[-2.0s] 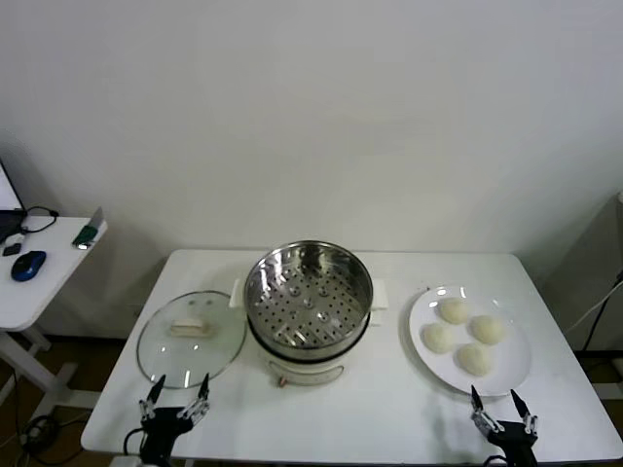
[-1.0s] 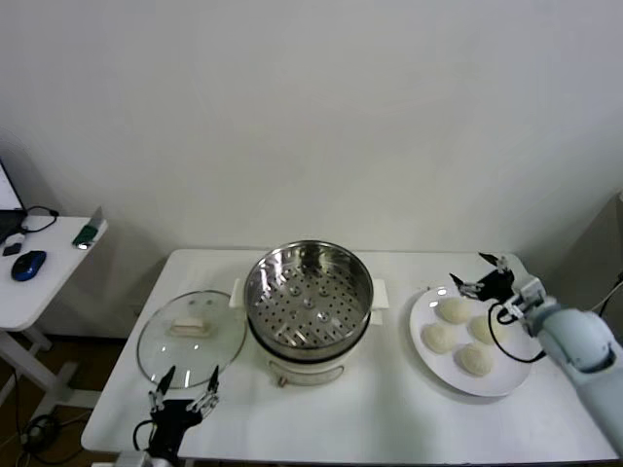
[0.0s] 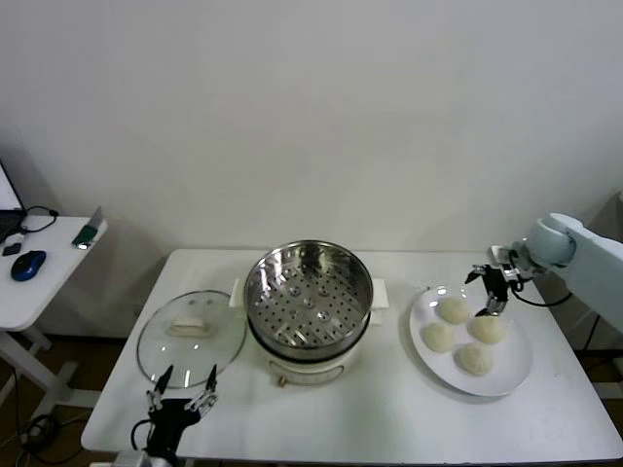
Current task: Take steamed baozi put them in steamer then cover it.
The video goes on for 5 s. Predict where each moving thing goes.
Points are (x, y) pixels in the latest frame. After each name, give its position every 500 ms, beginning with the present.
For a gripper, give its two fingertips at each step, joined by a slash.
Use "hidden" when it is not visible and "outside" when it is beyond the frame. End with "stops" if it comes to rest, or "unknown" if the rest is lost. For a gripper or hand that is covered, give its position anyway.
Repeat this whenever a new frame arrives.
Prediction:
white baozi: (454, 310) (454, 310) (448, 294) (443, 278) (411, 251) (337, 246) (316, 271) (311, 276) stops
robot's left gripper: (171, 367)/(212, 366) (169, 367)/(210, 366) (168, 368)/(210, 368) (169, 368)/(211, 368) (173, 366)/(214, 367) (172, 363)/(214, 363) (173, 361)/(215, 362) (174, 362)/(216, 362) (179, 362)/(221, 363) (181, 357)/(223, 359) (179, 356)/(221, 358)
robot's right gripper: (463, 287)/(472, 319) (452, 291)/(459, 321) (449, 295)/(455, 322) (447, 283)/(454, 307) (383, 220)/(400, 245) (313, 247)/(343, 260) (299, 272)/(327, 278) (295, 272)/(324, 279) (302, 255)/(336, 268) (394, 244)/(414, 277) (442, 293)/(452, 328)

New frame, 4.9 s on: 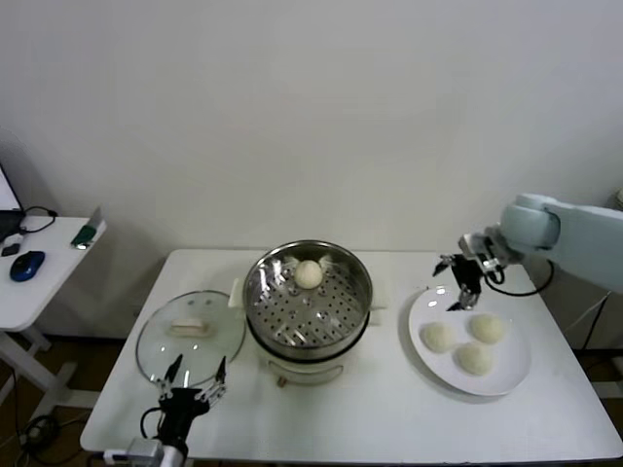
white baozi: (438, 338) (438, 338) (437, 336) (435, 319) (430, 292) (349, 246) (292, 274) (278, 294) stops
robot's right gripper: (438, 285)/(449, 320) (446, 313)/(453, 348) (435, 318)/(439, 350) (435, 319)/(438, 345) (419, 268)/(425, 295) (334, 236)/(338, 265) (283, 268)/(289, 297) (275, 282)/(280, 310) (279, 275)/(286, 309) (365, 251)/(376, 286) (458, 299)/(472, 336)

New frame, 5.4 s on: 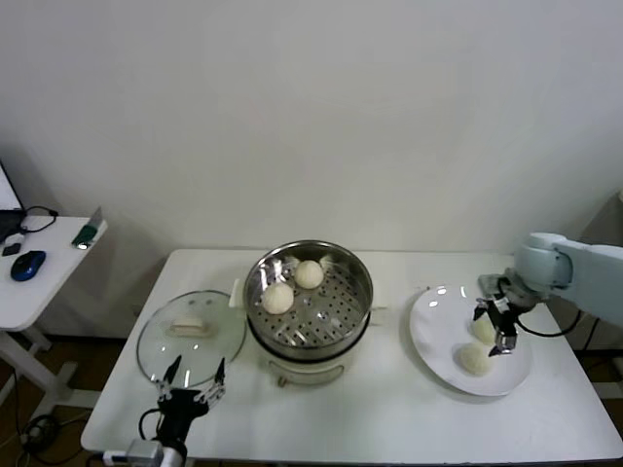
white baozi: (475, 359) (474, 358) (471, 344) (457, 308) (374, 262) (324, 306) (317, 315) (310, 324) (306, 330) stops
robot's right gripper: (475, 323)/(488, 359) (470, 338)/(481, 374) (471, 343)/(480, 372) (440, 288)/(455, 315) (351, 258)/(382, 278) (304, 306)/(339, 312) (290, 328)/(323, 329) (284, 330)/(322, 331) (313, 277)/(352, 291) (431, 245)/(456, 276) (485, 287)/(501, 320)

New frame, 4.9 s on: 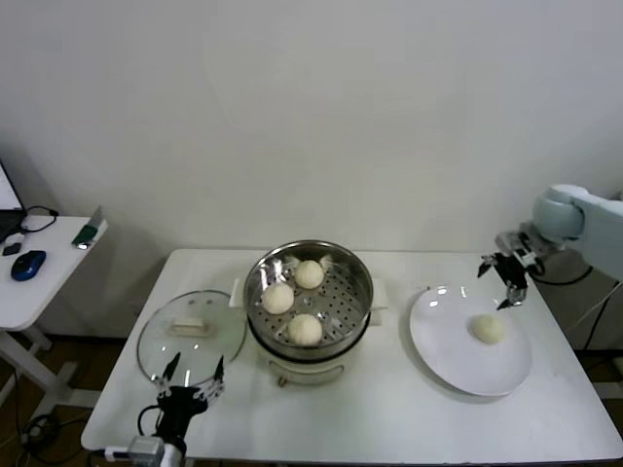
white baozi: (488, 329) (488, 329) (487, 329) (487, 325) (476, 297) (432, 266) (367, 276) (341, 285) (339, 294) stops
robot's left gripper: (178, 354)/(220, 357) (178, 358)/(220, 361) (177, 357)/(219, 361) (177, 356)/(219, 359) (178, 355)/(220, 358) (179, 352)/(221, 356) (178, 353)/(219, 356) (178, 352)/(220, 355) (176, 351)/(218, 354) (175, 349)/(217, 352) (170, 343)/(212, 346)
robot's right gripper: (479, 280)/(497, 313) (492, 307)/(504, 340) (482, 310)/(493, 342) (481, 313)/(490, 340) (475, 290)/(485, 315) (415, 230)/(425, 258) (349, 253)/(356, 283) (338, 280)/(344, 310) (336, 284)/(341, 313) (331, 255)/(333, 291) (344, 181)/(325, 212)

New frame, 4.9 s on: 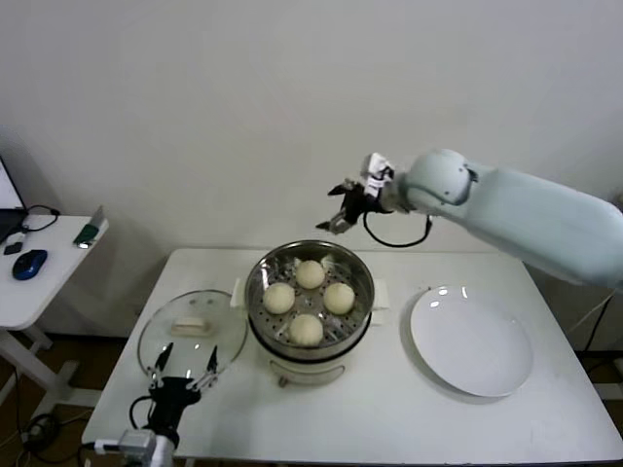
glass lid with cream handle: (192, 339) (192, 339) (192, 339) (192, 339) (192, 339) (192, 339) (192, 339) (191, 338) (187, 336) (183, 333) (174, 311)
robot's left gripper: (171, 345)/(214, 348) (169, 332)/(211, 336) (147, 318)/(192, 323) (131, 308)/(173, 321) (157, 318)/(177, 337) (171, 322)/(183, 341) (174, 311)/(182, 331) (178, 306)/(185, 323) (182, 313)/(184, 319) (177, 313)/(178, 315) (154, 287)/(155, 289)
robot's right gripper: (331, 194)/(317, 226) (415, 184)/(386, 206) (474, 250)/(440, 262) (491, 327)/(454, 333) (495, 354)/(456, 357) (497, 365)/(458, 367) (500, 371)/(460, 373) stops

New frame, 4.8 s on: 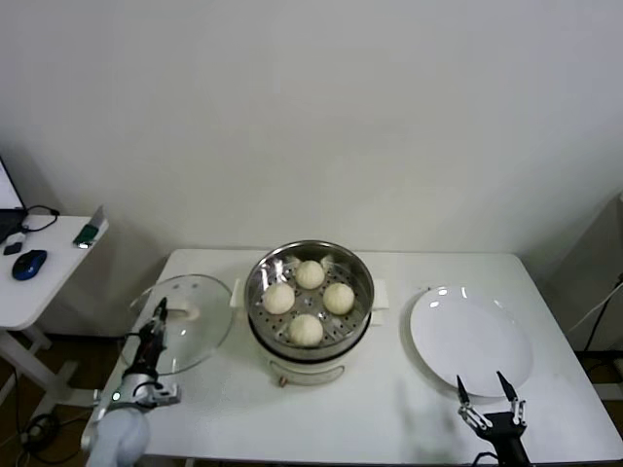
glass lid with cream handle: (176, 324) (171, 292) (185, 271) (246, 276) (306, 283) (315, 288) (312, 291) stops
robot's left gripper: (167, 301)/(168, 303) (144, 265)/(145, 267) (166, 241)/(167, 244) (227, 244)/(228, 247) (285, 250)/(286, 253) (302, 256)/(303, 258) (302, 260)/(302, 262) (298, 263)/(298, 265) (299, 262)/(300, 267) (299, 257)/(306, 279) (266, 258)/(297, 284)
robot's right gripper: (501, 372)/(460, 374) (502, 371)/(460, 372) (503, 365)/(461, 367) (507, 363)/(466, 365) (508, 360)/(466, 362) (511, 359)/(469, 361) (513, 360)/(471, 361) (514, 359)/(472, 361) (514, 360)/(472, 361) (518, 363)/(476, 361) (520, 359)/(478, 355)

